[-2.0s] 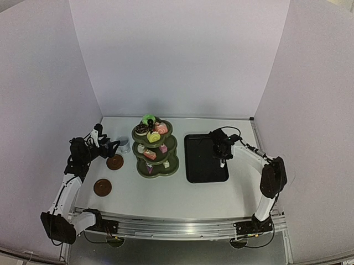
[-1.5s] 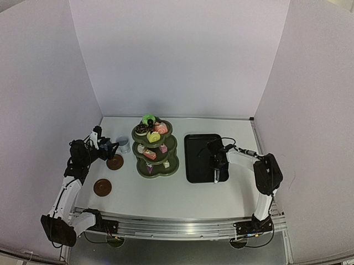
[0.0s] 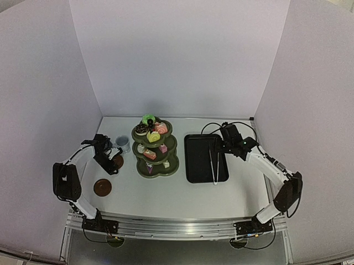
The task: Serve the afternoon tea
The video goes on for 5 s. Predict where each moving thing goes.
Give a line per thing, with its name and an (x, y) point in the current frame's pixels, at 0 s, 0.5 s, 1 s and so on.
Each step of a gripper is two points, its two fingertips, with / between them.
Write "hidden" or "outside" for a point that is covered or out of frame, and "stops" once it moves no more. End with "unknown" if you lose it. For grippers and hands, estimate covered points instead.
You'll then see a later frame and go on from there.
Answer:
brown wooden coaster: (115, 162) (115, 162) (115, 164) (123, 184) (146, 193) (179, 198) (184, 199) stops
brown wooden coaster: (102, 187) (102, 187) (102, 187) (102, 187) (102, 187) (102, 187) (102, 187) (102, 187) (102, 187) (102, 187) (111, 193)
left gripper: (117, 173)/(116, 165) (118, 173)/(118, 166) (119, 174)/(119, 168) (125, 195)/(125, 190) (146, 205)/(147, 200) (177, 211)/(179, 206) (180, 210)/(183, 203) (143, 197)/(144, 190) (110, 196)/(113, 189) (100, 186)/(103, 181) (109, 193)/(111, 189)
right gripper: (215, 151)/(216, 140) (215, 153)/(216, 142) (214, 153)/(215, 142) (210, 155)/(211, 144) (206, 158)/(208, 148) (213, 162)/(213, 151) (211, 161)/(212, 150) (208, 158)/(209, 147) (203, 156)/(204, 145) (200, 161)/(202, 150) (203, 158)/(204, 147)

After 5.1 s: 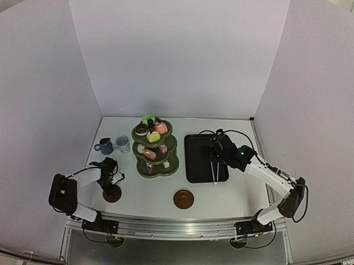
brown wooden coaster: (112, 193) (129, 200) (135, 200) (144, 197) (147, 195) stops
left gripper: (110, 194)/(112, 190) (129, 202)/(130, 197) (136, 201)/(137, 197) (144, 197)/(145, 193) (146, 195)/(147, 190) (146, 196)/(148, 190) (143, 192)/(145, 187) (136, 186)/(138, 181) (108, 160)/(107, 153) (110, 156)/(108, 150) (113, 152)/(112, 147)
right gripper: (203, 157)/(205, 147) (202, 158)/(204, 148) (201, 159)/(203, 149) (201, 159)/(202, 149) (201, 160)/(202, 150) (201, 160)/(202, 150) (200, 160)/(202, 149) (199, 159)/(201, 148) (199, 158)/(200, 148) (208, 153)/(209, 143) (208, 151)/(208, 142)

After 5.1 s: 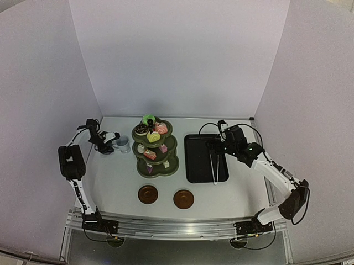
light blue cup: (122, 145) (122, 145) (123, 146) (119, 157) (132, 182) (153, 189) (165, 190) (173, 192) (181, 194) (183, 195) (184, 195)
left gripper: (113, 151)/(112, 146) (116, 149)/(115, 146) (117, 149)/(116, 147) (113, 159)/(112, 157) (124, 183)/(124, 181) (143, 190)/(144, 188) (155, 191)/(156, 188) (164, 192)/(164, 190) (172, 194)/(172, 191) (174, 195)/(174, 192) (171, 194)/(171, 187)
right gripper: (207, 151)/(207, 142) (206, 151)/(205, 141) (207, 151)/(206, 141) (209, 150)/(208, 141) (215, 155)/(214, 144) (220, 159)/(218, 147) (222, 160)/(220, 148) (224, 162)/(222, 150) (226, 164)/(224, 151) stops

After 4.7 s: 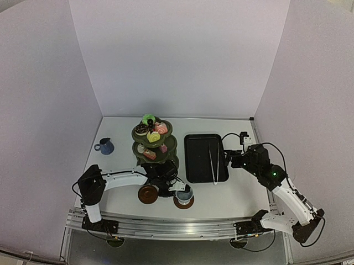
dark blue mug: (106, 146) (106, 146) (106, 146) (106, 146) (106, 146) (106, 146) (106, 146) (106, 146) (107, 148) (111, 156) (136, 181)
left gripper: (175, 195)/(175, 192) (169, 193)/(169, 185) (151, 183)/(149, 174) (123, 167)/(120, 159) (105, 156)/(101, 149) (101, 152)/(99, 146) (100, 151)/(99, 145) (100, 149)/(99, 146) (101, 150)/(101, 147) (104, 159)/(103, 156) (127, 181)/(127, 178)
right gripper: (226, 165)/(225, 151) (226, 165)/(225, 151) (229, 168)/(227, 154) (233, 173)/(231, 160) (234, 173)/(230, 161) (231, 170)/(226, 157) (230, 169)/(225, 157) (230, 168)/(225, 156) (230, 167)/(225, 154) (232, 163)/(227, 149) (236, 165)/(231, 149)

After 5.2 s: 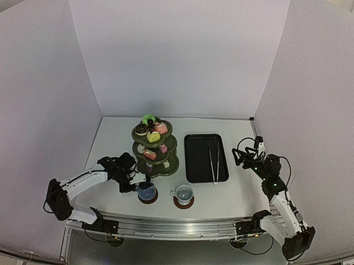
left gripper: (137, 190)/(137, 187) (137, 192)/(137, 189) (138, 192)/(138, 189) (138, 192)/(138, 189) (137, 192)/(137, 189) (137, 191)/(137, 189) (137, 191)/(137, 188) (135, 189)/(133, 182) (127, 175)/(119, 169) (106, 175)/(106, 164) (105, 181)/(106, 169)
right gripper: (237, 165)/(232, 149) (237, 167)/(232, 151) (237, 167)/(232, 151) (237, 167)/(232, 152) (237, 168)/(232, 152) (237, 168)/(232, 152) (238, 168)/(233, 152) (237, 167)/(232, 152) (234, 164)/(232, 151) (237, 166)/(238, 152) (242, 178)/(244, 163)

